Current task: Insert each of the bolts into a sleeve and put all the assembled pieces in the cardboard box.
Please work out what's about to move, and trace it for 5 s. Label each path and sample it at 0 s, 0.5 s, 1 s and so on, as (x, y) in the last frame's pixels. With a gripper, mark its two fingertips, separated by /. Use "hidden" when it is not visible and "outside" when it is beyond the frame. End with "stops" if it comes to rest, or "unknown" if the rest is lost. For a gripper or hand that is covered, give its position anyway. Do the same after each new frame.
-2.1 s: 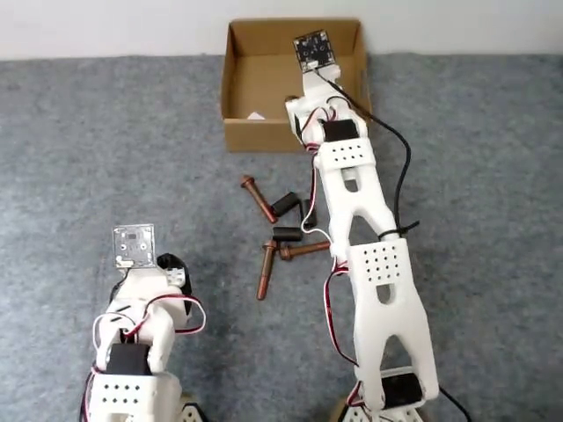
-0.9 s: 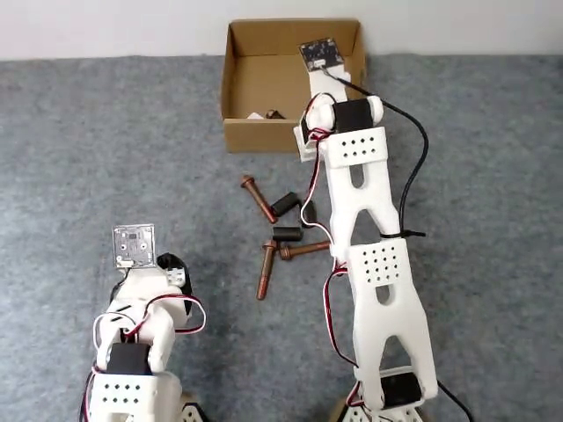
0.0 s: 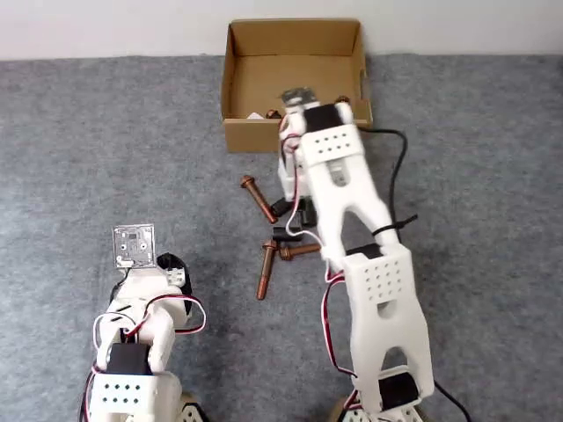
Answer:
copper bolt: (259, 199) (259, 199) (259, 199) (259, 199) (259, 199) (259, 199) (259, 199) (259, 199) (259, 199) (254, 202) (249, 206)
black sleeve: (308, 213) (308, 213) (306, 213) (310, 205) hidden (377, 272) (376, 280) stops
left gripper: (162, 258)/(169, 257) (162, 258)/(169, 257) (162, 258)/(169, 257) (162, 258)/(169, 257) (165, 258)/(172, 257) (178, 241)/(186, 240) (180, 204)/(216, 206) (217, 203)/(249, 196) (241, 192)/(274, 184) (244, 191)/(268, 186) (241, 194)/(255, 191)
right gripper: (290, 200)/(320, 193) (287, 223)/(316, 215) (296, 218)/(314, 215) (300, 207)/(318, 207) (326, 232)/(347, 229) (366, 270)/(388, 273) (363, 280)/(387, 287) stops

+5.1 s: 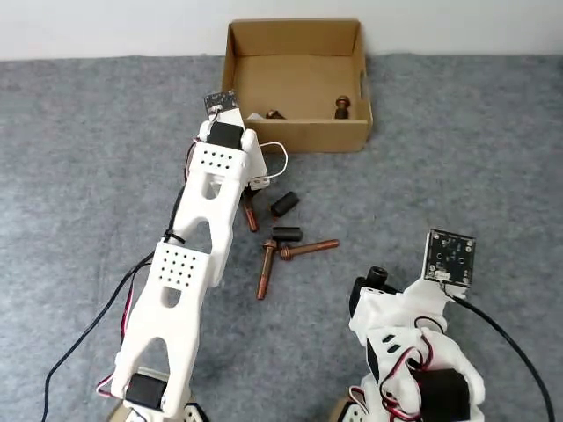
copper bolt: (248, 207) (264, 170) (248, 196) (230, 199) (218, 225) (214, 234) (229, 238) (244, 241) (253, 251) (271, 270) (282, 274)
black sleeve: (376, 280) (376, 280) (376, 280) (364, 279) (326, 285) (292, 284) (284, 284) (276, 283) (275, 282) (276, 282) (283, 279)
left gripper: (241, 194)/(252, 192) (258, 152)/(270, 152) (242, 173)/(256, 174) (223, 188)/(240, 191) (208, 216)/(225, 217) (198, 223)/(217, 225) (212, 226)/(232, 228) (225, 228)/(246, 230) (234, 240)/(255, 242) (249, 258)/(275, 268) (224, 252)/(265, 270)
right gripper: (363, 280)/(387, 287) (363, 280)/(387, 287) (363, 280)/(387, 287) (351, 280)/(376, 285) (314, 291)/(338, 286) (280, 291)/(302, 278) (270, 289)/(292, 274) (261, 286)/(282, 270) (261, 284)/(281, 267) (261, 285)/(282, 268) (269, 282)/(290, 265)

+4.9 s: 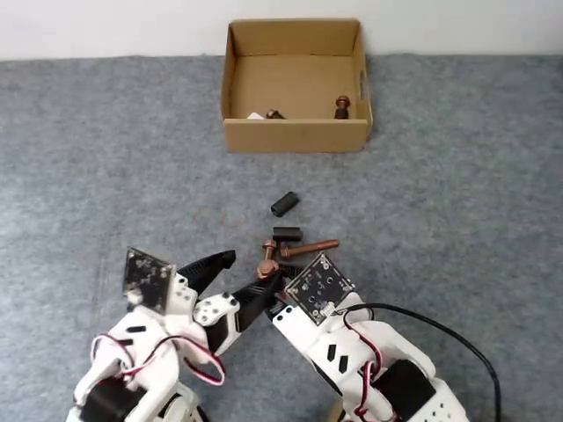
copper bolt: (275, 278) (309, 260) (338, 240) (338, 171) (326, 102) (322, 100) (318, 99) hidden hidden hidden hidden
black sleeve: (276, 281) (310, 268) (338, 247) (345, 222) hidden hidden hidden hidden hidden hidden hidden
left gripper: (232, 255)/(280, 276) (189, 239)/(207, 246) (173, 246)/(179, 247) (173, 259)/(180, 259) (172, 265)/(179, 265) (168, 264)/(175, 264) stops
right gripper: (262, 285)/(282, 267) (297, 269)/(319, 258) (326, 249)/(349, 242) (326, 180)/(348, 175) (316, 110)/(337, 106) (312, 109)/(334, 104) (308, 108)/(332, 102) (304, 117)/(330, 111) (300, 129)/(328, 122) (296, 141)/(326, 133) (279, 168)/(316, 164)

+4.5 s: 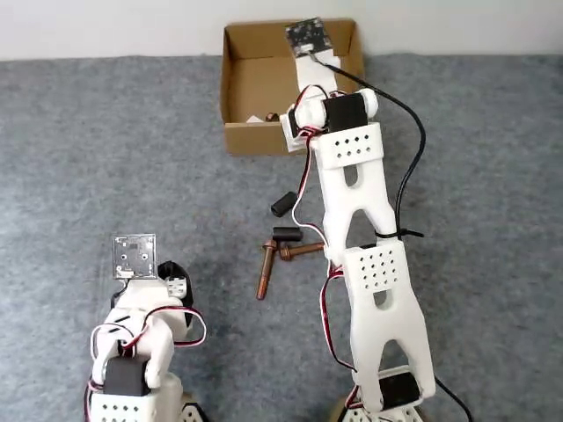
black sleeve: (285, 204) (285, 204) (286, 204) (289, 207) (291, 210) (294, 202) (314, 178) (360, 205) (398, 252) (428, 289) (428, 289)
left gripper: (164, 264)/(171, 264) (164, 264)/(171, 264) (164, 264)/(171, 264) (164, 264)/(171, 264) (164, 264)/(171, 264) (165, 264)/(172, 264) (170, 265)/(178, 265) (174, 264)/(185, 264) (162, 261)/(193, 261) (167, 261)/(213, 262) (229, 268)/(269, 276)
right gripper: (296, 141)/(326, 133) (279, 168)/(316, 164) (268, 191)/(307, 190) (274, 199)/(304, 198) (281, 208)/(301, 207) (284, 201)/(303, 202) (305, 176)/(323, 178) (350, 198)/(371, 203) (386, 245)/(408, 254) (415, 282)/(437, 295) (415, 282)/(437, 295)

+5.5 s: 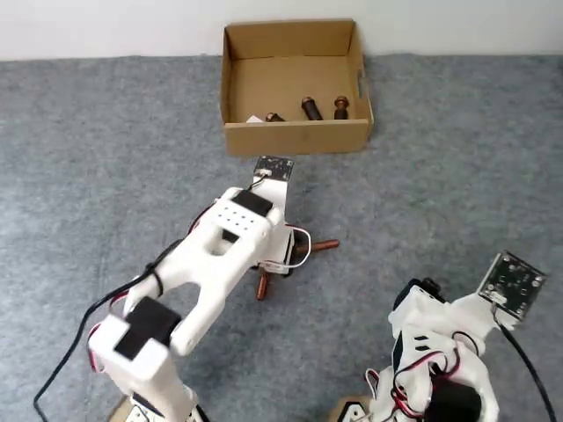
copper bolt: (266, 269) (266, 269) (262, 269) (253, 260) (246, 240) (236, 240) (233, 241) (245, 247) (262, 265) (284, 276) (311, 265)
black sleeve: (428, 289) (428, 289) (425, 289) (414, 288) (381, 285) (330, 279) (288, 278) (280, 277) (279, 277) (283, 277) (311, 269)
left gripper: (252, 266)/(287, 273) (250, 257)/(279, 262) (257, 254)/(271, 257) (248, 245)/(263, 248) (236, 227)/(255, 230) (215, 229)/(238, 229) (205, 232)/(233, 230) (220, 236)/(246, 235) (242, 255)/(266, 258) (247, 260)/(281, 275) (225, 248)/(241, 254)
right gripper: (415, 282)/(437, 295) (415, 282)/(437, 295) (412, 282)/(434, 295) (401, 281)/(423, 293) (368, 281)/(391, 287) (315, 278)/(338, 271) (273, 281)/(293, 263) (265, 280)/(282, 262) (263, 279)/(279, 262) (270, 277)/(288, 260) (298, 270)/(321, 256)

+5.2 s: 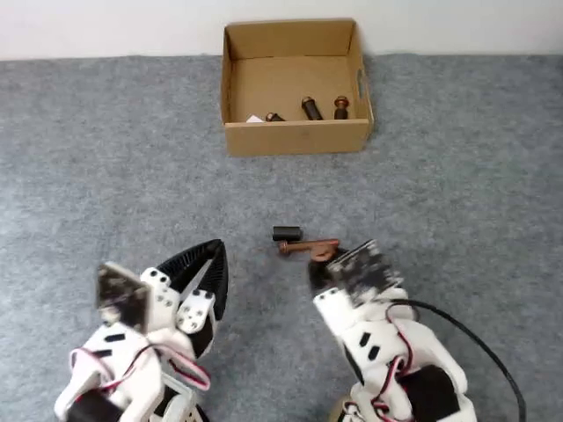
copper bolt: (315, 115) (315, 115) (315, 115) hidden hidden hidden hidden hidden hidden hidden (329, 112)
copper bolt: (324, 259) (363, 235) (348, 146) (323, 86) (309, 95) (287, 114) stops
black sleeve: (313, 112) (313, 112) (313, 112) hidden hidden hidden hidden hidden hidden hidden (329, 109)
black sleeve: (325, 266) (364, 273) hidden hidden hidden hidden hidden hidden hidden hidden (292, 119)
left gripper: (215, 243)/(222, 244) (191, 264)/(198, 264) (186, 272)/(193, 272) (186, 272)/(193, 272) (186, 272)/(193, 272) (186, 272)/(193, 272) (180, 268)/(187, 268) stops
right gripper: (311, 266)/(337, 254) (349, 240)/(376, 237) (336, 154)/(359, 150) (313, 95)/(333, 92) (301, 103)/(319, 99) (297, 105)/(329, 98) (289, 99)/(321, 90) (293, 124)/(324, 115) (283, 156)/(312, 146) (278, 209)/(301, 193) (275, 240)/(294, 222)

